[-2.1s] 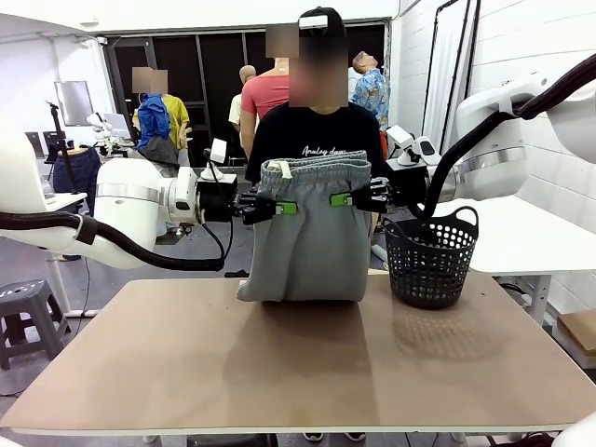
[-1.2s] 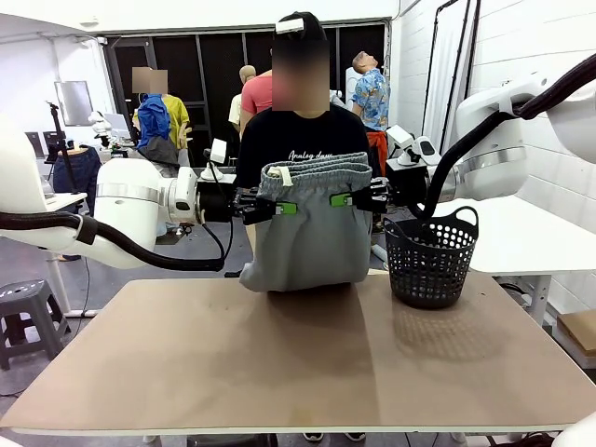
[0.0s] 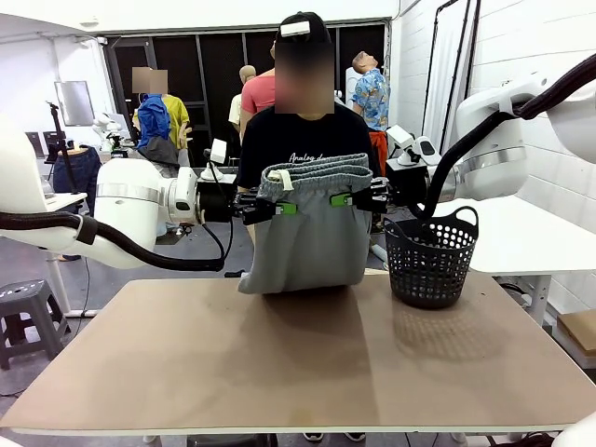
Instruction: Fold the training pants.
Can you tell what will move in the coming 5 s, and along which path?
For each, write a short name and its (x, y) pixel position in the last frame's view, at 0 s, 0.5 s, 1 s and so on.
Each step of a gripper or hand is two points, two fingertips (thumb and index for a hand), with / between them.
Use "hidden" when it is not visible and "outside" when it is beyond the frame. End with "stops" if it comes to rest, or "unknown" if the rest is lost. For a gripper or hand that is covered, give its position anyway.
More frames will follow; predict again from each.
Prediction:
grey training pants: (310, 226) (310, 232) (311, 238) (311, 241) (311, 239) (311, 240) (312, 244) (312, 249) (313, 258) stops
hand on the left: outside outside outside outside outside outside outside (264, 153)/(271, 164) (264, 161)/(270, 170) (264, 163)/(270, 174) (274, 162)/(278, 173)
hand on the right: outside outside outside outside outside outside outside (349, 149)/(350, 156) (346, 160)/(352, 182) (340, 164)/(346, 180) (334, 166)/(334, 185)

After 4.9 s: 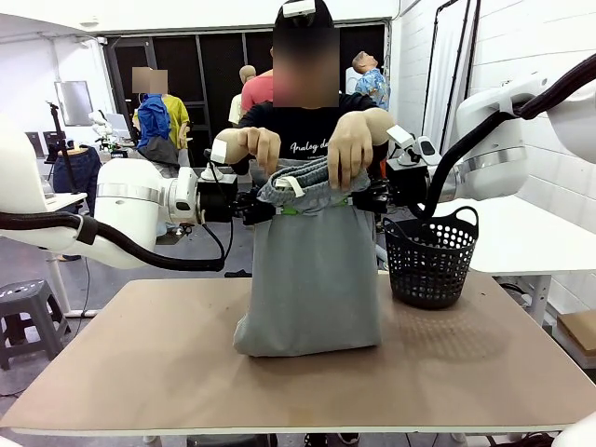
hand on the left: (264, 165)/(271, 174) (312, 152)/(307, 166) (320, 157)/(318, 171) (319, 168)/(324, 178) (320, 166)/(323, 179) (320, 166)/(322, 179) (320, 166)/(322, 179) (320, 166)/(322, 179) (322, 165)/(324, 176) stops
hand on the right: (335, 166)/(334, 186) (330, 165)/(330, 182) (330, 165)/(330, 179) (331, 165)/(330, 178) (382, 118)/(393, 114) outside outside outside outside (377, 264)/(382, 274) (377, 264)/(382, 274)
robot's right gripper: (330, 199)/(331, 200) (330, 199)/(331, 200) (330, 198)/(331, 199) (331, 198)/(331, 199) (330, 198)/(331, 199) (330, 198)/(331, 199) (330, 198)/(331, 199) (330, 198)/(331, 200) (330, 194)/(335, 204) (333, 190)/(342, 207) (333, 190)/(342, 207)

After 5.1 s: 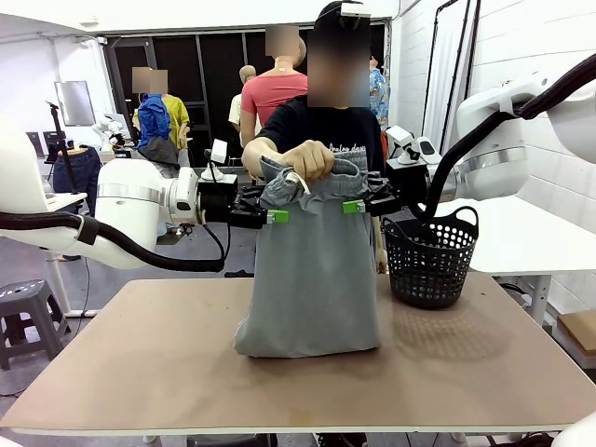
grey training pants: (313, 257) (313, 258) (314, 260) (315, 261) (317, 261) (318, 262) (319, 262) (319, 264) (319, 265) (319, 268) (319, 270)
hand on the left: (325, 164)/(327, 174) (326, 165)/(327, 176) (327, 166)/(327, 178) (330, 168)/(331, 179) (333, 168)/(334, 180) (337, 169)/(337, 181) (339, 170)/(339, 181) (340, 171)/(340, 183) (340, 173)/(340, 184) (339, 176)/(339, 188) (339, 180)/(339, 192)
robot's left gripper: (289, 217)/(292, 198) (284, 214)/(284, 195) (280, 217)/(280, 198) (278, 220)/(273, 202) (281, 222)/(276, 205) (281, 222)/(275, 205) (272, 220)/(262, 202) (279, 225)/(271, 206) (281, 235)/(279, 215) (282, 238)/(282, 219) (289, 239)/(289, 220)
robot's right gripper: (333, 190)/(342, 207) (340, 189)/(348, 205) (354, 193)/(360, 210) (362, 194)/(364, 212) (359, 196)/(361, 214) (355, 200)/(361, 215) (356, 203)/(363, 219) (354, 205)/(362, 220) (354, 212)/(365, 227) (355, 218)/(362, 235) (344, 218)/(344, 234)

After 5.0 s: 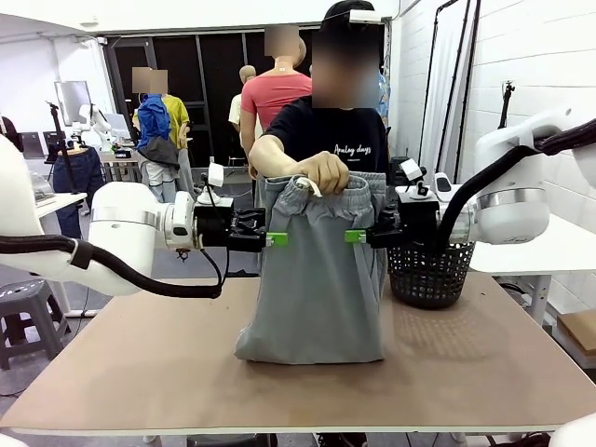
hand on the left: (339, 180)/(339, 192) (335, 175)/(335, 188) (336, 174)/(335, 186) (339, 175)/(338, 188) (336, 173)/(335, 186) (338, 178)/(337, 190) (347, 169)/(353, 173) (363, 150)/(379, 142) outside outside outside
robot's left gripper: (289, 239)/(289, 220) (303, 237)/(304, 220) (317, 226)/(316, 210) (313, 224)/(308, 205) (316, 227)/(312, 213) (313, 218)/(311, 213) (312, 219)/(311, 217) stops
robot's right gripper: (344, 218)/(344, 234) (335, 208)/(335, 224) (330, 212)/(334, 225) (333, 213)/(338, 226) (332, 211)/(336, 219) (337, 216)/(337, 217) (336, 220)/(337, 221) stops

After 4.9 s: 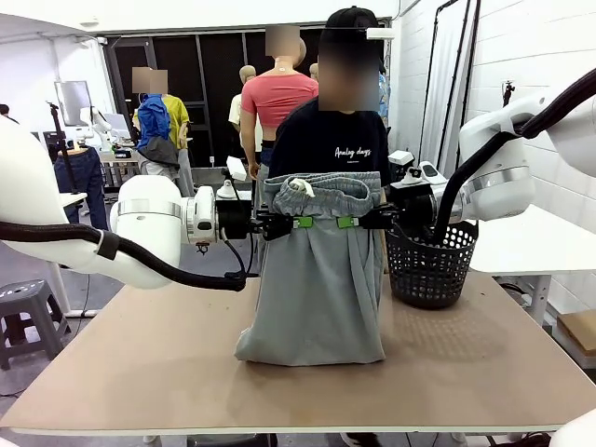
grey training pants: (318, 270) (318, 270) (318, 270) (318, 270) (318, 270) (311, 264) (304, 247) (302, 242) (301, 241) (298, 234) (294, 223)
black perforated basket: (430, 260) (430, 260) (430, 260) (430, 260) (421, 230) (431, 199) (465, 197) (478, 203) stops
hand on the left: outside outside outside outside (399, 222)/(414, 232) outside (482, 172)/(503, 186) (482, 179)/(502, 193) (464, 207)/(477, 219) (439, 238)/(444, 250) (411, 268)/(409, 281)
hand on the right: outside outside outside outside outside outside (453, 168)/(468, 175) (453, 174)/(468, 181) (434, 183)/(444, 190) outside outside
robot's left gripper: (312, 220)/(311, 219) (312, 220)/(311, 219) (312, 220)/(311, 219) (312, 220)/(311, 219) (312, 220)/(311, 219) (301, 211)/(301, 209) (298, 175)/(298, 174) (298, 171)/(298, 170) (294, 175)/(294, 174) (293, 156)/(293, 155) (293, 153)/(292, 152)
robot's right gripper: (337, 221)/(337, 222) (337, 221)/(337, 222) (337, 221)/(337, 222) (337, 221)/(337, 222) (337, 221)/(337, 222) (329, 211)/(330, 212) (320, 175)/(321, 176) (319, 171)/(320, 172) (319, 173)/(319, 174) (308, 155)/(309, 155) (302, 155)/(302, 156)

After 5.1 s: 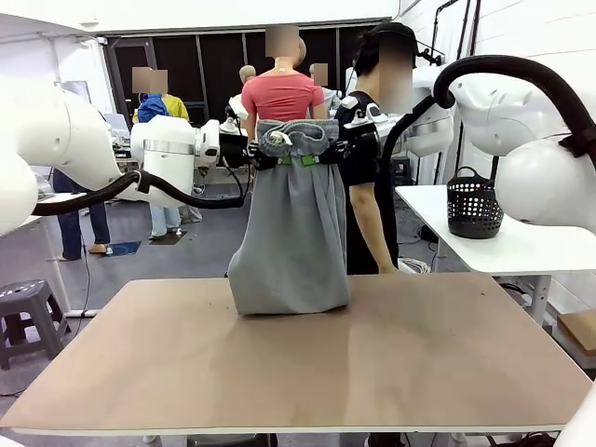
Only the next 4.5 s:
grey training pants: (293, 221) (295, 239) (296, 257) (297, 274) (296, 287) (295, 298) (294, 301) (293, 304) (292, 308) (292, 313)
hand on the left: (405, 274)/(402, 287) (409, 262)/(407, 276) (413, 250)/(412, 265) (416, 240)/(415, 256) outside outside outside outside outside outside
robot's left gripper: (292, 158)/(292, 157) (288, 178)/(288, 178) (287, 213)/(287, 212) (288, 234)/(288, 233) (288, 237)/(288, 236) (284, 272)/(284, 272) (280, 277)/(280, 278) (281, 276)/(281, 277) (281, 280)/(280, 281) (279, 288)/(279, 290)
robot's right gripper: (301, 160)/(302, 161) (301, 181)/(301, 182) (308, 213)/(310, 213) (311, 233)/(312, 232) (311, 236)/(312, 236) (312, 270)/(313, 268) (304, 274)/(305, 272) (303, 274)/(303, 272) (301, 276)/(301, 274) (300, 284)/(300, 282)

